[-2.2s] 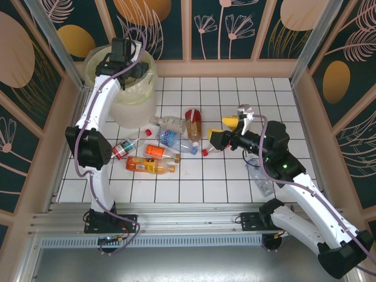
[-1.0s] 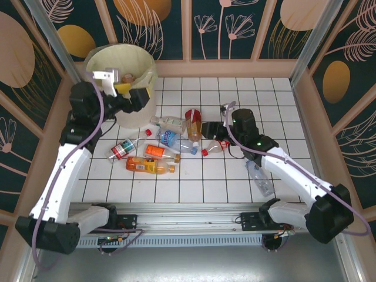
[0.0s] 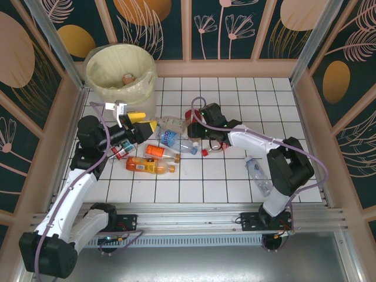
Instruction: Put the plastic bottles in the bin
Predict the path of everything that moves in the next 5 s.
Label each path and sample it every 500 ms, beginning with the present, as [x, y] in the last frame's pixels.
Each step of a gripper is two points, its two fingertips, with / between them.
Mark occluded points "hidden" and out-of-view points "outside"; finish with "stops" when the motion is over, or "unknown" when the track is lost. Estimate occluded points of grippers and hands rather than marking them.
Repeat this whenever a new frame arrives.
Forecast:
clear bottle with orange label: [160, 153] [160, 153] [160, 153] [160, 153] [159, 152] [161, 146] [166, 135] [169, 127] [170, 125] [171, 125] [149, 87]
robot's left gripper: [145, 114]/[155, 122] [138, 113]/[151, 120] [135, 113]/[149, 121] [136, 113]/[150, 121] [136, 114]/[151, 121] [136, 113]/[150, 121] [137, 109]/[149, 117] [147, 119]/[154, 115] [165, 121]/[169, 116] [165, 117]/[169, 115] [153, 81]/[161, 80]
robot's right gripper: [191, 131]/[203, 131] [179, 147]/[187, 142] [170, 158]/[175, 152] [168, 161]/[175, 153] [166, 163]/[173, 154] [167, 163]/[172, 156] [167, 158]/[173, 152] [174, 138]/[180, 134] [172, 141]/[177, 137] [172, 142]/[178, 136] [189, 136]/[200, 124]

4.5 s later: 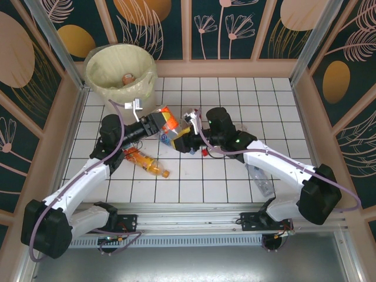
clear bottle with orange label: [171, 125] [149, 87] [127, 50] hidden hidden hidden [122, 87] stops
robot's left gripper: [165, 117]/[169, 115] [153, 81]/[161, 79] [118, 39]/[131, 37] [106, 46]/[120, 46] [113, 61]/[126, 63] [112, 66]/[130, 69] [104, 54]/[129, 53] [138, 91]/[153, 91] [157, 120]/[167, 123] [157, 121]/[167, 125] [157, 122]/[166, 126]
robot's right gripper: [172, 142]/[178, 136] [189, 136]/[201, 124] [202, 134]/[216, 123] [203, 135]/[217, 125] [203, 136]/[218, 127] [209, 135]/[226, 129] [216, 134]/[234, 130] [222, 141]/[240, 142] [238, 144]/[258, 151] [241, 154]/[260, 162] [240, 162]/[259, 168]

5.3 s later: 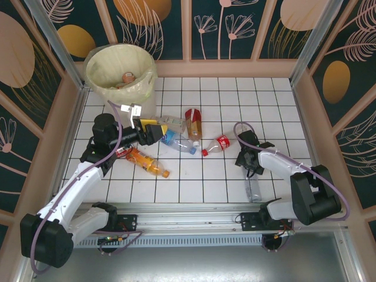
clear water bottle with white cap: [251, 180] [241, 178] [235, 180] [229, 183] [221, 174] [201, 139] [189, 123] [187, 123] [182, 108] [157, 68] [129, 52]
robot's left gripper: [157, 122]/[166, 126] [157, 122]/[166, 126] [157, 122]/[166, 127] [157, 123]/[166, 127] [158, 125]/[167, 129] [172, 132]/[178, 138] [185, 137]/[190, 141] [187, 135]/[189, 138] [182, 124]/[187, 127] [153, 79]/[164, 81] [117, 65]/[130, 66]
robot's right gripper: [243, 163]/[256, 168] [231, 151]/[248, 157] [218, 163]/[237, 164] [218, 176]/[234, 174] [212, 167]/[222, 166] [190, 122]/[199, 122] [181, 111]/[187, 110] [179, 111]/[184, 110] [186, 114]/[197, 110] [202, 127]/[216, 120] [204, 131]/[221, 125]

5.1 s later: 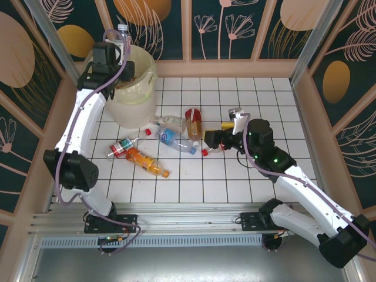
clear water bottle with white cap: [124, 50] [123, 61] hidden hidden hidden hidden hidden hidden hidden hidden hidden
cola bottle with red label: [226, 140] [226, 140] [226, 140] [226, 140] [226, 140] [226, 139] [226, 133] [227, 131] [225, 125] [217, 120] [198, 127]
robot's left gripper: [115, 65]/[128, 66] [117, 73]/[131, 75] [117, 72]/[135, 73] [126, 72]/[143, 74] [163, 120]/[171, 124] [164, 120]/[172, 126] [163, 121]/[172, 127] [162, 121]/[172, 127] [162, 121]/[172, 127] [175, 125]/[182, 125] [189, 119]/[194, 119]
robot's right gripper: [205, 131]/[221, 126] [207, 131]/[224, 126] [209, 131]/[227, 128] [221, 133]/[239, 138] [219, 143]/[236, 151] [212, 141]/[228, 149] [212, 137]/[225, 143] [217, 135]/[232, 140] [220, 135]/[231, 137] [210, 128]/[220, 127] [194, 143]/[200, 139]

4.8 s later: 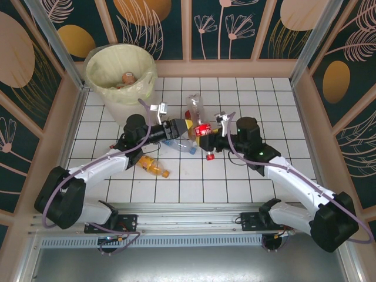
cola bottle with red label: [201, 125] [194, 131] [179, 108] [162, 83] [129, 39] [110, 46] [112, 64] [111, 74] stops
robot's left gripper: [186, 124]/[191, 123] [191, 119]/[194, 117] [188, 109]/[193, 109] [153, 67]/[162, 68] [113, 26]/[127, 25] [93, 31]/[107, 29] [99, 52]/[112, 53] [103, 60]/[120, 63] [101, 53]/[122, 54] [114, 72]/[134, 71] [138, 118]/[149, 117]
robot's right gripper: [197, 138]/[205, 134] [192, 145]/[198, 140] [190, 146]/[200, 139] [197, 144]/[207, 133] [198, 143]/[209, 133] [199, 144]/[210, 134] [200, 144]/[211, 135] [200, 143]/[212, 135] [202, 139]/[215, 134] [204, 137]/[217, 136] [198, 139]/[209, 140]

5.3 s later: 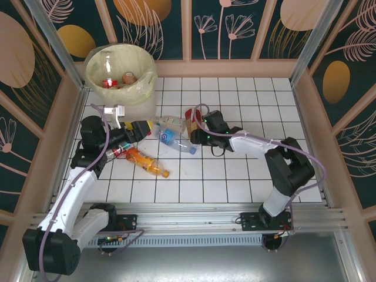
red and gold bottle: [194, 126] [195, 126] [197, 122] [195, 118] [187, 120] [179, 123] [170, 112] [148, 64] [127, 44] [132, 58] [135, 65]
robot's left gripper: [141, 123]/[151, 122] [141, 122]/[152, 122] [150, 127]/[160, 126] [167, 131]/[175, 129] [173, 122]/[178, 122] [171, 119]/[174, 119] [165, 110]/[171, 111] [134, 55]/[148, 56] [112, 36]/[128, 36] [124, 51]/[138, 53] [119, 55]/[136, 57]
robot's right gripper: [193, 138]/[204, 138] [194, 144]/[203, 144] [196, 141]/[202, 141] [194, 135]/[199, 134] [185, 143]/[188, 142] [184, 147]/[186, 145] [182, 148]/[188, 142] [188, 145]/[197, 136] [195, 143]/[205, 131] [198, 142]/[210, 131] [198, 143]/[210, 133]

